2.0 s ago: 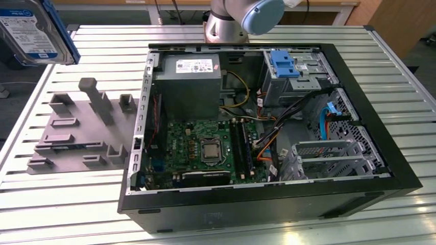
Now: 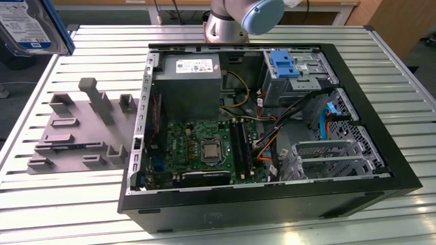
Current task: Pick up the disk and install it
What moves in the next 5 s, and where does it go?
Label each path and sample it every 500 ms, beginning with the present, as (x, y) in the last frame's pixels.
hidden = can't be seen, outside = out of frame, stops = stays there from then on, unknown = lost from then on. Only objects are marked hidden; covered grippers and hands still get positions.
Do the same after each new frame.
hard disk in blue caddy: (26, 18) (25, 17) (23, 15) (22, 13) (21, 12) (21, 11) (22, 10) (24, 10) (27, 10) (30, 10) (34, 10)

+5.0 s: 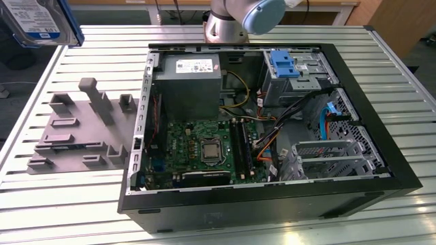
hard disk in blue caddy: (34, 10) (38, 10) (42, 10) (47, 10) (52, 10) (57, 10) (61, 10) (65, 10) (70, 10) (76, 10) (83, 10)

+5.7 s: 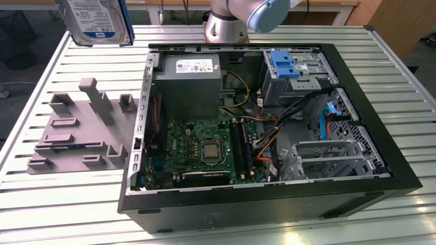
hard disk in blue caddy: (91, 10) (96, 10) (100, 10) (104, 10) (106, 10) (105, 11) (105, 12) (104, 14) (103, 16) stops

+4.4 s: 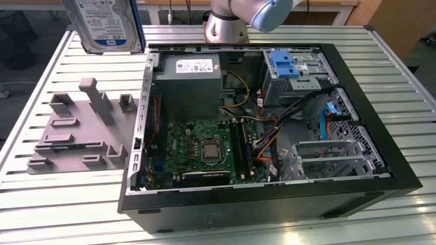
hard disk in blue caddy: (102, 17) (102, 18) (104, 18) (109, 18) (113, 18) (116, 18) stops

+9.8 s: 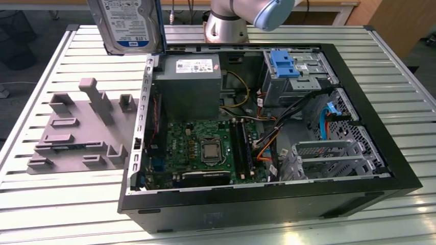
hard disk in blue caddy: (126, 18) (127, 19) (128, 19) (128, 20) (128, 21) (129, 21) (130, 21) (131, 21) (133, 21) stops

